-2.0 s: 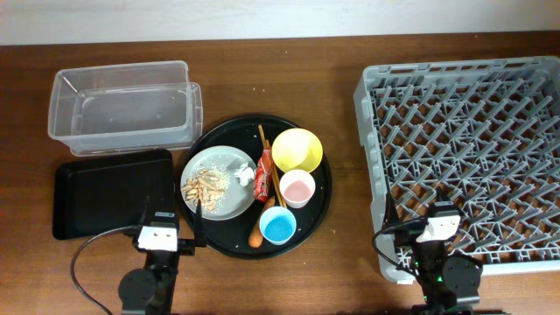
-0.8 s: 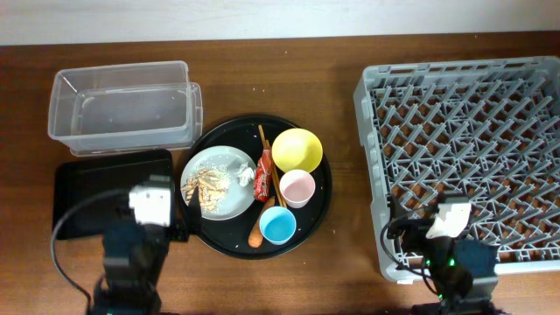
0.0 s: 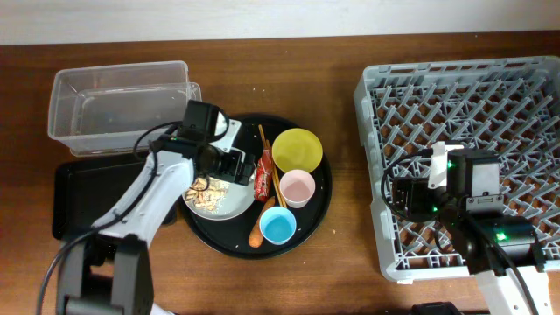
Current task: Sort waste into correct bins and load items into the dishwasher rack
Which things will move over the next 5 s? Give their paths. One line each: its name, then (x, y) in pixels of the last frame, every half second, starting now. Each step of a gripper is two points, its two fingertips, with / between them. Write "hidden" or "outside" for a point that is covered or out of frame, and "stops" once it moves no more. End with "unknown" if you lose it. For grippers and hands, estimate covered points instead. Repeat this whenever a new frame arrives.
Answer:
red wrapper: (263, 175) (263, 175) (261, 174) (242, 160) (213, 139) (183, 117) (172, 108) stops
blue cup: (277, 225) (277, 225) (277, 225) (277, 225) (277, 225) (277, 225) (273, 220) (265, 211) (271, 194) (321, 154) (330, 163)
robot's left gripper: (217, 162)/(253, 171) (246, 171)/(246, 171) (139, 91)/(172, 91) (233, 161)/(256, 165) (260, 186)/(260, 186) (157, 94)/(161, 94) (214, 179)/(241, 178) (262, 224)/(266, 226) (249, 189)/(249, 189) (308, 143)/(308, 143) (317, 152)/(317, 152)
robot's right gripper: (394, 183)/(440, 183) (394, 183)/(440, 183) (394, 183)/(440, 183) (394, 183)/(440, 183) (394, 183)/(440, 183) (394, 183)/(440, 183) (394, 183)/(440, 183) (394, 184)/(440, 183) (394, 183)/(440, 183) (346, 189)/(365, 148) (345, 194)/(348, 147)

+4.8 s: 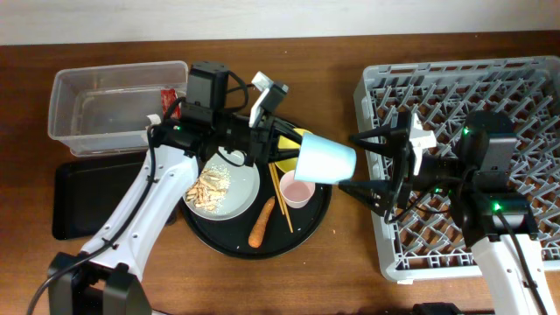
blue cup: (325, 160) (339, 166) (346, 164) (422, 170) (527, 193) (526, 211) stops
pink cup: (297, 188) (297, 188) (297, 188) (297, 188) (297, 188) (297, 188) (286, 165) (273, 129) (317, 129) (417, 140) (510, 152)
robot's left gripper: (313, 149)/(313, 149) (327, 154)/(327, 154) (330, 148)/(329, 156) (221, 165)/(250, 167) (214, 163)/(244, 166) (225, 157)/(257, 160) (281, 183)/(282, 184) (258, 117)/(258, 117) (272, 125)/(272, 125) (260, 133)/(273, 130) (184, 165)/(218, 162)
robot's right gripper: (343, 187)/(351, 143) (345, 194)/(347, 150) (346, 184)/(348, 159) (413, 163)/(435, 164) (541, 193)/(558, 213) (495, 145)/(527, 174) (403, 142)/(441, 149) (342, 143)/(361, 126) (292, 152)/(293, 127) (300, 149)/(309, 134) (515, 151)/(535, 163)

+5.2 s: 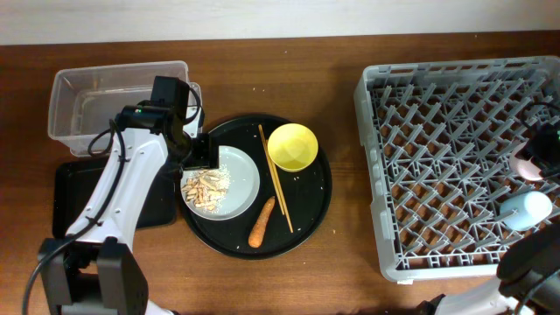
pink cup: (529, 162) (518, 166) (518, 166) (518, 166) (518, 166) hidden (518, 166) stops
yellow bowl: (292, 147) (292, 147) (292, 147) (312, 129) (428, 61) (515, 102) (471, 110) stops
robot's left gripper: (184, 165)/(217, 162) (184, 165)/(217, 163) (182, 167)/(218, 164) (162, 166)/(199, 162) (162, 166)/(199, 162) (165, 163)/(201, 159) (163, 165)/(204, 160) (153, 173)/(196, 165) (146, 174)/(189, 165) stops
robot's right gripper: (522, 155)/(540, 168) (509, 124)/(541, 152) (317, 120)/(344, 115) (310, 145)/(310, 145) (485, 56)/(485, 56) (523, 102)/(523, 102) (442, 107)/(462, 109) (287, 153)/(316, 144) (267, 178)/(290, 169) (279, 180)/(300, 174) (282, 165)/(303, 158)

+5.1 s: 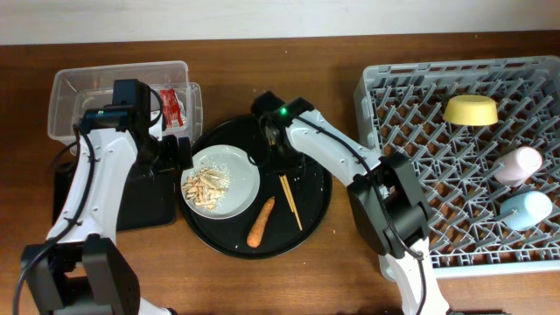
wooden chopstick: (278, 167) (271, 171) (271, 171) (271, 172) (270, 173) (270, 173) (276, 174) (283, 176) (296, 175) (330, 166) (364, 156)
grey plate: (220, 182) (220, 179) (220, 179) (219, 178) (219, 178) (219, 178) (220, 175) (221, 172) stops
peanut shells and rice: (206, 187) (207, 183) (207, 183) (205, 181) (205, 180) (205, 180) (206, 177) (208, 174) stops
carrot: (260, 223) (258, 223) (258, 223) (255, 224) (253, 224) (253, 224) (250, 223) (247, 223) stops
robot's left gripper: (146, 175)/(189, 165) (146, 175)/(189, 165) (146, 175)/(189, 165) (146, 175)/(189, 165) (146, 175)/(189, 165) (146, 175)/(189, 165) (146, 175)/(189, 165) (146, 175)/(189, 165) (146, 175)/(189, 165) (151, 174)/(193, 164) (160, 170)/(201, 161)
robot's right gripper: (284, 170)/(305, 163) (285, 170)/(307, 165) (281, 176)/(302, 170) (282, 181)/(283, 181) (342, 143)/(342, 143) (384, 156)/(396, 155) (265, 159)/(287, 152) (266, 173)/(287, 168) (294, 180)/(295, 180) (413, 143)/(414, 143) (394, 155)/(411, 154)

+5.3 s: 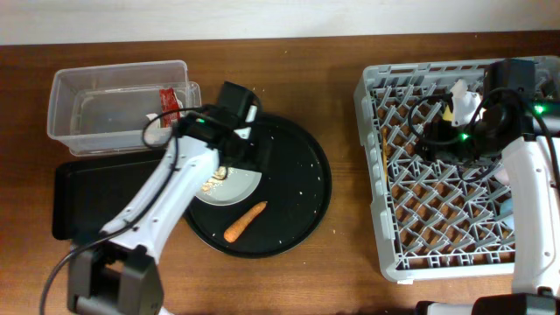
grey plate: (222, 170) (215, 174) (199, 178) (149, 179) (132, 171) (136, 169) (197, 163) (276, 171) (294, 168) (371, 140) (448, 112)
peanut shells and rice: (210, 171) (202, 169) (184, 169) (132, 178) (123, 192) stops
robot's left gripper: (221, 152)/(263, 159) (259, 182)/(262, 183) (244, 188)/(244, 188) (182, 167)/(182, 167) (130, 149)/(130, 149) (129, 155)/(129, 155) (218, 148)/(218, 148) (296, 179)/(318, 188) (161, 132)/(196, 127) stops
robot's right gripper: (415, 148)/(440, 151) (414, 149)/(438, 152) (414, 149)/(438, 152) (414, 149)/(438, 152) (414, 149)/(438, 152) (414, 149)/(438, 152) (414, 149)/(438, 152) (413, 150)/(438, 153) (309, 169)/(331, 166) (313, 176)/(314, 176) (520, 93)/(520, 93)

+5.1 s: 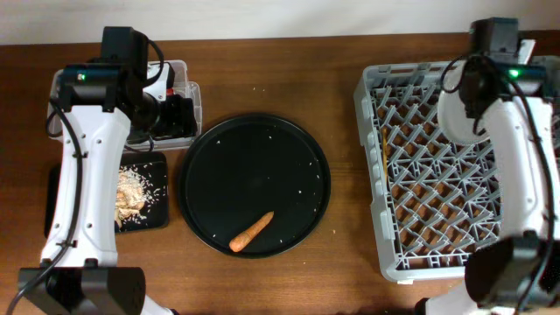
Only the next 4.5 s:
grey plate: (464, 107) (440, 120) stops
carrot: (251, 232) (251, 232) (251, 232) (251, 232) (253, 225) (218, 200) (147, 183) (113, 199) (109, 202) (109, 202)
robot's left gripper: (160, 134)/(196, 128) (156, 133)/(200, 126) (194, 171)/(235, 172) (234, 227)/(268, 241) (245, 231)/(256, 235) (241, 194)/(247, 195) (114, 178)/(120, 175) (107, 200)/(114, 194) (118, 175)/(131, 167) (224, 167)/(224, 167)
robot's right gripper: (513, 100)/(514, 100) (432, 113)/(446, 112) (431, 138)/(470, 148) (428, 139)/(467, 148) (428, 139)/(467, 148) (428, 140)/(467, 149) (428, 140)/(467, 149) (428, 140)/(467, 149) (428, 140)/(467, 149) (416, 140)/(444, 145)

